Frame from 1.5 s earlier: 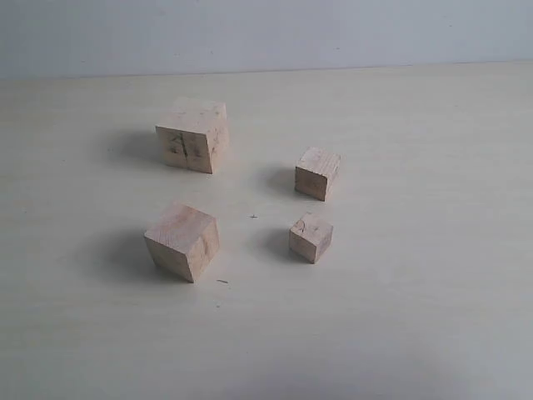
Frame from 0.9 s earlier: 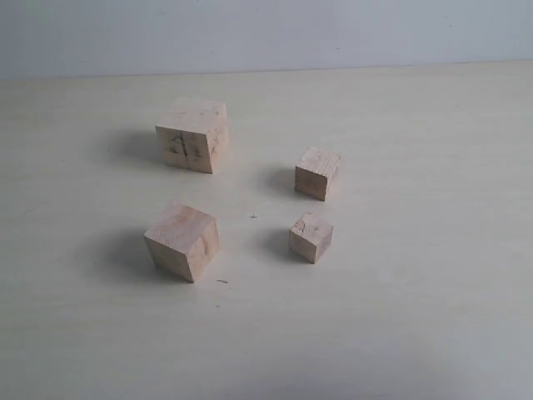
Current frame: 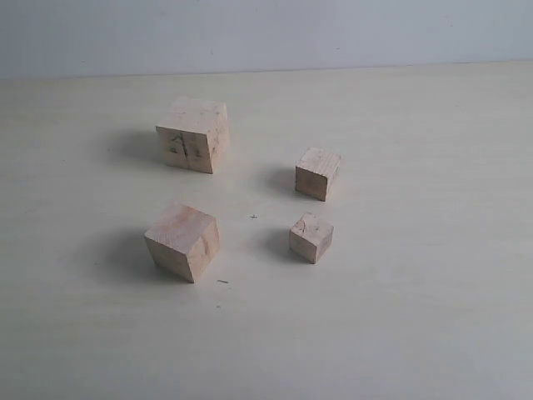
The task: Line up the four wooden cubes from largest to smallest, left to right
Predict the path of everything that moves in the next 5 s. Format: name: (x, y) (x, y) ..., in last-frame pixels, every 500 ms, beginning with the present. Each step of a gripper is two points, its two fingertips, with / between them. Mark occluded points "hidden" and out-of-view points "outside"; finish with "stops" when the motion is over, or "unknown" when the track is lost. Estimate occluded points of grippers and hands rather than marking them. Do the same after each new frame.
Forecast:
largest wooden cube: (193, 135) (193, 135) (193, 135) (193, 135) (193, 135) (193, 135) (193, 135) (193, 135) (193, 138) (190, 148) (184, 159)
robot's right gripper: outside outside (467, 88)/(468, 88) (407, 75)/(408, 76) (328, 69)/(351, 90) (244, 73)/(268, 89) (202, 161)/(232, 140) (202, 139)/(242, 104) (189, 145)/(227, 113) (183, 152)/(210, 123) (175, 159)/(188, 123)

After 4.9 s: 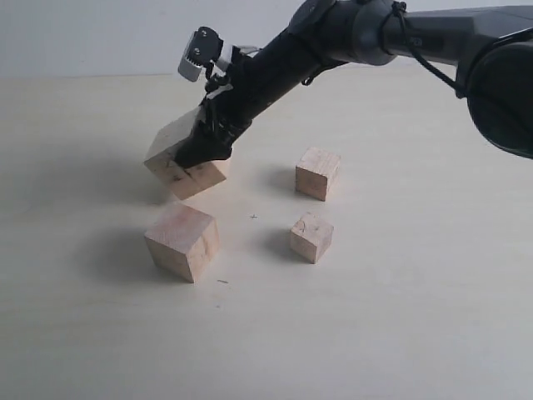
largest wooden cube: (188, 156) (158, 176) (127, 197) (120, 205) (129, 204) (137, 201) stops
second-largest pinkish wooden cube: (182, 241) (180, 245) (178, 249) (177, 251) (177, 252) (177, 252) (177, 252) (181, 258) (184, 262) stops
robot's right gripper: (181, 160)/(195, 125) (118, 190)/(130, 146) (94, 217)/(108, 170) (125, 225)/(140, 183) (134, 225)/(148, 181) (142, 222)/(156, 179) (142, 222)/(156, 179) (146, 233)/(168, 183) (137, 192)/(160, 138) (167, 181)/(183, 123) (208, 247)/(210, 187)

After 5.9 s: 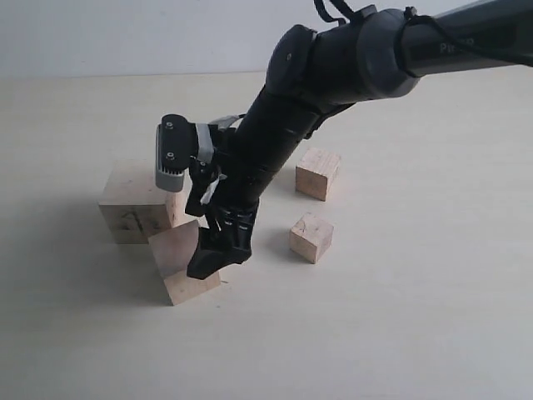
second-largest pinkish wooden cube: (184, 262) (182, 266) (210, 245) (209, 227) (205, 209) (198, 202) (195, 202) stops
robot's right gripper: (191, 276)/(190, 217) (192, 287)/(189, 235) (228, 266)/(222, 221) (238, 218)/(241, 176) (214, 221)/(221, 180) (204, 220)/(212, 179) (206, 221)/(212, 180) (201, 219)/(208, 180) (201, 226)/(212, 174) (211, 220)/(225, 166) (265, 193)/(287, 140)

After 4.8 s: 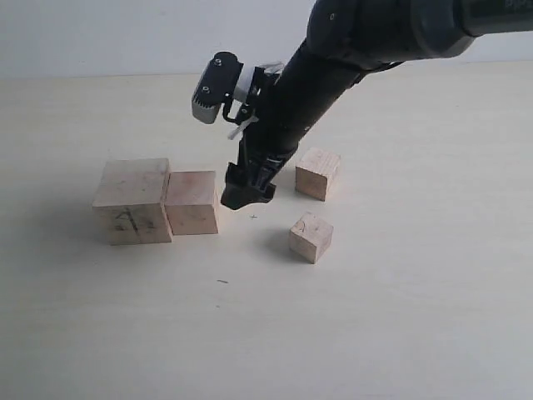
small striped wooden cube: (317, 173) (317, 173) (317, 173) (317, 173) (317, 173) (317, 173) (310, 179) (265, 190) (253, 196) (245, 200) (240, 200)
robot's right gripper: (223, 205)/(243, 152) (275, 188)/(298, 134) (314, 130)/(351, 86) (321, 148)/(354, 106) (310, 163)/(344, 126) (308, 188)/(339, 154) (310, 187)/(328, 164) (267, 206)/(269, 171) (256, 213)/(259, 179) (249, 215)/(253, 182) (242, 216)/(244, 183)

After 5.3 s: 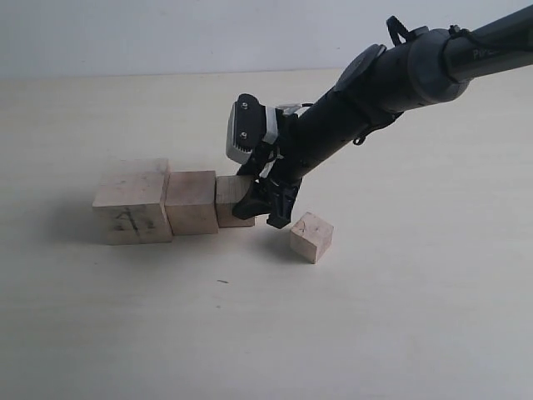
robot's right gripper: (237, 216)/(239, 182) (232, 213)/(236, 180) (231, 214)/(235, 180) (229, 217)/(233, 179) (229, 222)/(235, 178) (225, 192)/(237, 149) (273, 188)/(273, 188) (262, 195)/(262, 195) (255, 199)/(255, 199) (252, 211)/(252, 210) (264, 176)/(264, 176)

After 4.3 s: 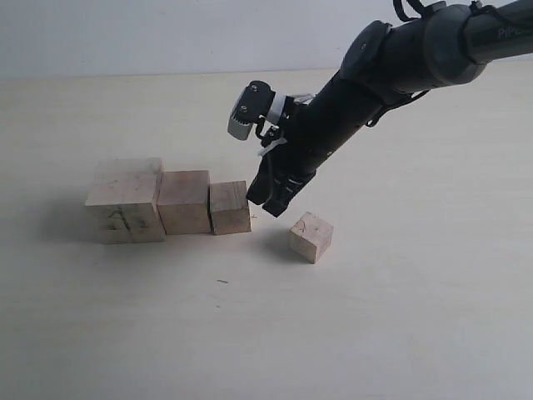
smallest wooden cube: (311, 238) (311, 238) (311, 238) (311, 238) (311, 238) (311, 238) (312, 237) (318, 225) (295, 191) (281, 192) (278, 203)
robot's right gripper: (252, 199)/(253, 199) (256, 213)/(256, 213) (283, 156)/(283, 156) (303, 197)/(303, 196) (323, 235)/(332, 225) (295, 250)/(330, 213) (296, 262)/(327, 229) (314, 239)/(331, 212) (298, 212)/(300, 181) (283, 209)/(282, 181) (282, 219)/(282, 192)

